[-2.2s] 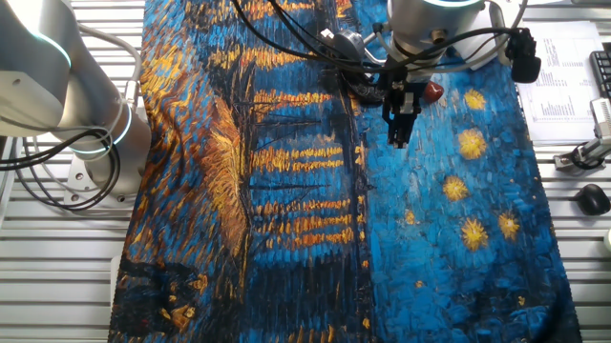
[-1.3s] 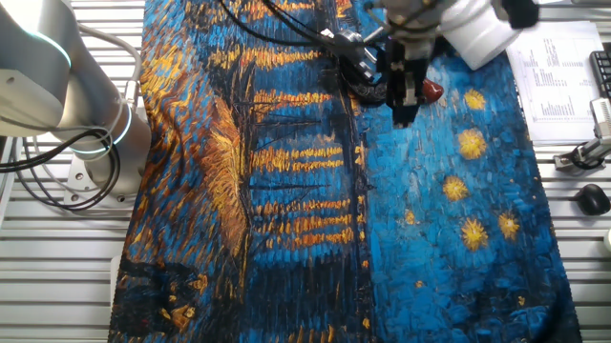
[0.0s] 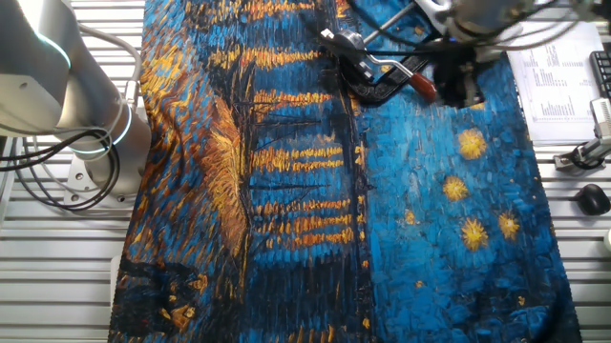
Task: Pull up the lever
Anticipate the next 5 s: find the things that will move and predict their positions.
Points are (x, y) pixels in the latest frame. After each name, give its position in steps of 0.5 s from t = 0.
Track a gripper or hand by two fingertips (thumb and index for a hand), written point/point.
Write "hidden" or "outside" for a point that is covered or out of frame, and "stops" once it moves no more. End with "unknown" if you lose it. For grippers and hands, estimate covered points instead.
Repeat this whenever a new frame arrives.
gripper: (446, 102)/(446, 102) (463, 92)/(463, 92) (471, 82)/(471, 82) (476, 76)/(476, 76) (476, 76)/(476, 76) (475, 75)/(475, 75) (473, 74)/(473, 74) (469, 71)/(469, 71) (467, 70)/(467, 70) stops

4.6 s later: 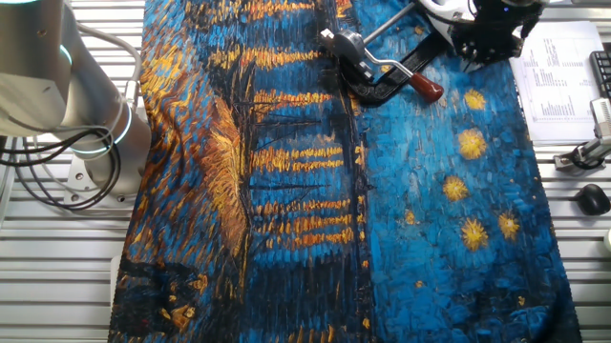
gripper: (465, 69)/(465, 69) (464, 68)/(464, 68) (461, 68)/(465, 67) (463, 66)/(463, 66) (461, 67)/(461, 67) (456, 70)/(456, 70) (456, 70)/(456, 70) (457, 70)/(457, 70) (443, 75)/(450, 69) (431, 80)/(442, 66) (424, 84)/(435, 71)

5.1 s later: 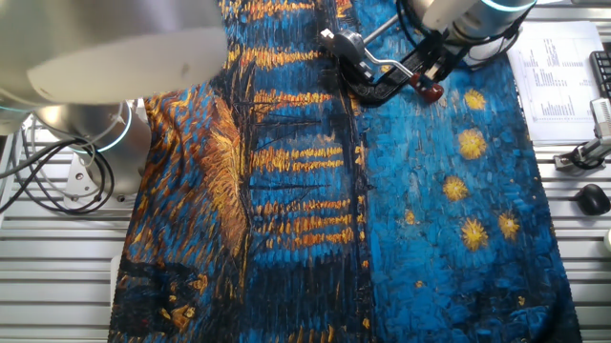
metal lever with red-brown handle: (413, 79) (413, 79) (413, 79) (413, 79) (413, 79) (413, 79) (414, 77) (416, 75) (419, 72) (421, 67) (422, 61)
gripper: (424, 86)/(435, 72) (421, 88)/(432, 74) (418, 89)/(428, 76) (413, 90)/(424, 77) (412, 90)/(422, 77) (413, 88)/(421, 79) (414, 88)/(422, 79) (416, 85)/(424, 76) (420, 81)/(428, 72) (423, 76)/(431, 66) (424, 70)/(432, 61)

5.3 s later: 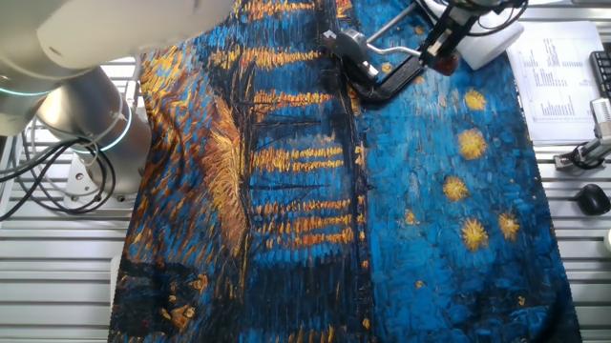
metal lever with red-brown handle: (423, 57) (423, 52) (421, 47) stops
gripper: (425, 64)/(433, 55) (424, 57)/(432, 47) (423, 51)/(431, 42) (422, 48)/(430, 39) (422, 48)/(430, 39) (418, 53)/(436, 33) (425, 56)/(442, 35) (439, 54)/(456, 33) (449, 67)/(466, 44) (465, 77)/(477, 59) (465, 79)/(476, 64)

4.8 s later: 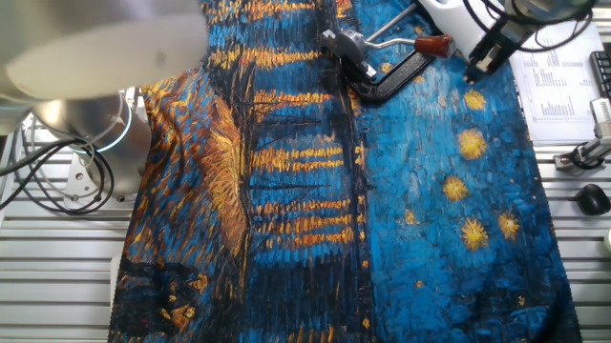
metal lever with red-brown handle: (421, 45) (421, 45) (421, 45) (421, 45) (421, 45) (421, 45) (420, 44) (417, 43) (412, 39) stops
gripper: (468, 78)/(479, 63) (464, 75)/(470, 67) (452, 74)/(457, 67) (451, 73)/(456, 67) (450, 70)/(455, 63) (444, 70)/(450, 64) (443, 70)/(449, 63) (442, 62)/(448, 56) (443, 50)/(443, 49) (442, 44)/(442, 44) (441, 60)/(447, 55)

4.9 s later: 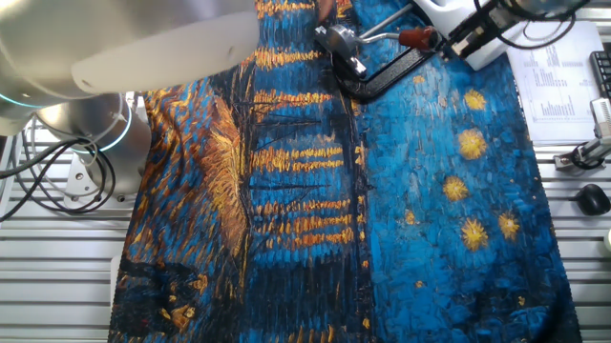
metal lever with red-brown handle: (409, 38) (409, 38) (409, 38) (409, 38) (409, 38) (409, 38) (409, 38) (408, 38) (408, 37) (406, 34) (402, 26)
human hand: (329, 6)/(322, 20) (327, 13)/(318, 30) stops
gripper: (443, 57)/(445, 54) (444, 67)/(450, 61) (439, 69)/(446, 63) (437, 71)/(443, 65) (441, 69)/(447, 63) (438, 69)/(441, 65) (434, 67)/(440, 61) (431, 66)/(437, 59) (432, 61)/(438, 55) (427, 54)/(433, 48) (425, 42)/(425, 41)

